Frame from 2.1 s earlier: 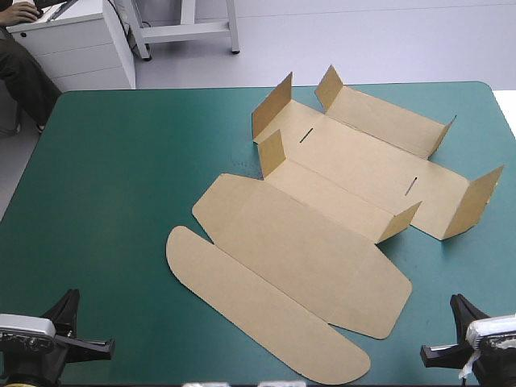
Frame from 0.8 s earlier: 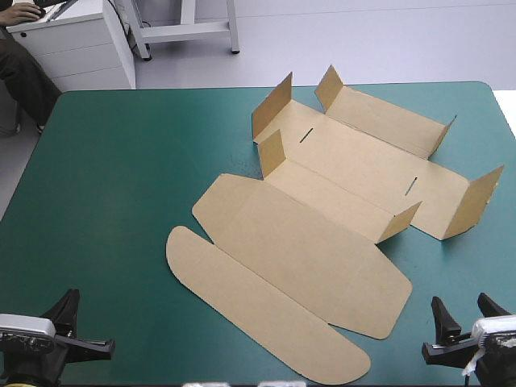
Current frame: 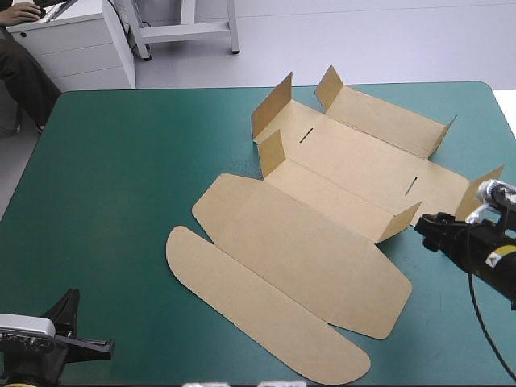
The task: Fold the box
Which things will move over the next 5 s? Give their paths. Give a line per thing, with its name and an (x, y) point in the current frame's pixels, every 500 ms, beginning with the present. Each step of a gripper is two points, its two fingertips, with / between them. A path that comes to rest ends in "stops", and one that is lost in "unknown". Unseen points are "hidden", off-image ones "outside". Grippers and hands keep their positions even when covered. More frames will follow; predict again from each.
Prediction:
brown cardboard box: (329, 220) (329, 220) (329, 220) (329, 220) (307, 232) (286, 243) (265, 254) (266, 259) stops
left gripper: (71, 290)/(77, 290) (71, 290)/(77, 290) (71, 290)/(77, 290) (71, 290)/(77, 290) (71, 290)/(77, 290) (71, 290)/(77, 290) (71, 289)/(77, 290) (71, 290)/(77, 290) (71, 290)/(77, 290) (71, 290)/(77, 290) (53, 287)/(96, 291)
right gripper: (438, 219)/(467, 206) (399, 216)/(434, 214) (386, 216)/(420, 232) (393, 226)/(404, 230) (353, 210)/(361, 211) (313, 194)/(317, 192) (273, 178)/(275, 174) (268, 187)/(269, 181) (266, 190)/(270, 172) (275, 162)/(296, 142) (327, 174)/(351, 159)

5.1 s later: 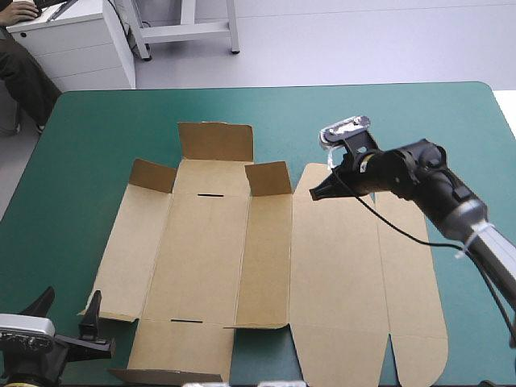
brown cardboard box: (266, 260) (266, 260) (266, 260) (266, 260) (266, 259) (268, 258) (265, 254) (264, 251) (265, 252) (267, 253) (275, 250)
left gripper: (51, 287)/(98, 291) (51, 270)/(101, 273) (59, 235)/(105, 236) (91, 256)/(117, 257) (123, 276)/(131, 277) (139, 271)/(144, 270) (131, 265)/(136, 263) (139, 245)/(144, 245) (171, 212)/(174, 214) (202, 179)/(204, 183) (216, 164)/(217, 169)
right gripper: (334, 176)/(358, 162) (364, 218)/(397, 207) (389, 254)/(426, 245) (394, 264)/(431, 258) (398, 273)/(435, 270) (398, 276)/(435, 271) (399, 280)/(434, 274) (398, 285)/(432, 277) (397, 289)/(430, 280) (395, 294)/(427, 283) (395, 295)/(427, 284)

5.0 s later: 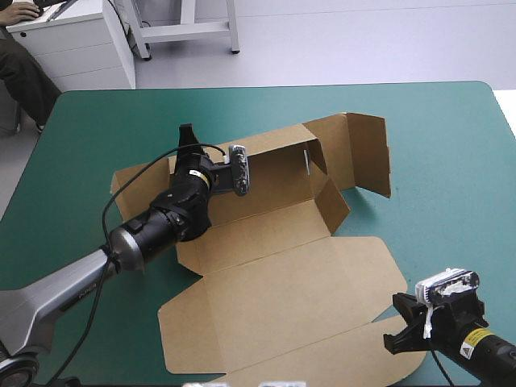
brown cardboard box: (274, 250) (286, 255) (297, 262) (298, 264) (298, 264) (297, 262) stops
left gripper: (215, 163)/(217, 168) (223, 172)/(223, 177) (234, 184)/(234, 190) (234, 189)/(234, 194) (234, 189)/(234, 194) (234, 183)/(234, 189) stops
right gripper: (395, 295)/(427, 284) (395, 295)/(427, 284) (395, 295)/(427, 284) (394, 295)/(426, 284) (387, 298)/(417, 287) (388, 291)/(420, 283) (398, 246)/(433, 241) (409, 181)/(443, 179) (410, 135)/(443, 130) (393, 144)/(425, 145) (393, 169)/(416, 171)

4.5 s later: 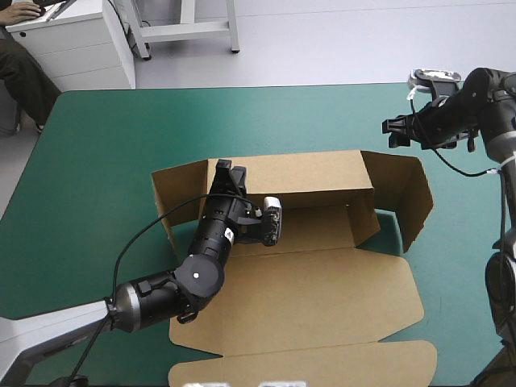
right gripper: (392, 144)/(424, 146) (393, 170)/(416, 172) (392, 193)/(406, 196) (381, 205)/(393, 209) (370, 217)/(379, 221) (372, 200)/(384, 208) (378, 176)/(394, 188) (384, 152)/(405, 168) (395, 138)/(406, 141) (392, 155)/(405, 154) (388, 181)/(401, 183)

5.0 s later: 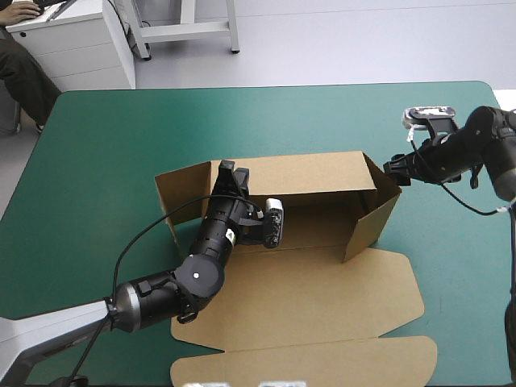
brown cardboard box: (294, 260) (294, 260) (294, 260) (294, 260) (294, 261) (294, 261) (293, 262) (297, 257) (300, 248) (301, 239) (299, 237)
left gripper: (235, 181)/(235, 187) (235, 181)/(235, 187) (235, 181)/(235, 187) (235, 181)/(235, 187) (235, 181)/(235, 187) (235, 181)/(235, 187) (238, 174)/(234, 194) (254, 172)/(245, 208) (248, 168)/(244, 208) (227, 159)/(232, 199) (164, 152)/(173, 181)
right gripper: (389, 181)/(401, 183) (377, 197)/(386, 200) (365, 213)/(371, 218) (354, 218)/(359, 222) (348, 209)/(359, 208) (342, 200)/(358, 195) (343, 196)/(356, 191) (349, 188)/(357, 184) (350, 178)/(356, 175) (348, 169)/(355, 167) (345, 166)/(352, 164)

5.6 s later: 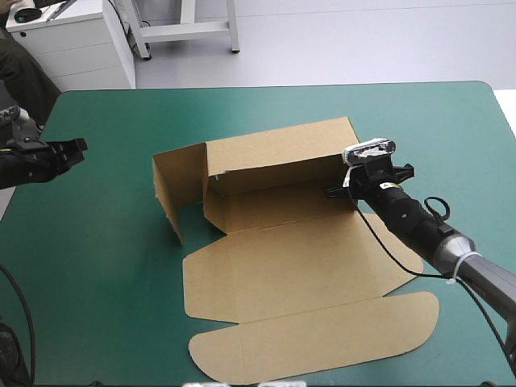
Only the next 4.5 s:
brown cardboard box: (292, 244) (301, 253) (299, 246) (296, 264) (295, 267) (294, 271) stops
left gripper: (36, 146)/(39, 148) (73, 188)/(75, 191) (73, 188)/(76, 192) (70, 183)/(73, 186) (74, 184)/(76, 188) (77, 186)/(80, 189) stops
right gripper: (340, 170)/(347, 168) (345, 170)/(351, 168) (359, 166)/(366, 165) (374, 188)/(382, 188) (363, 193)/(372, 193) (352, 198)/(362, 198) (341, 197)/(358, 196) (336, 179)/(368, 175) (339, 188)/(370, 184) (338, 211)/(367, 206)

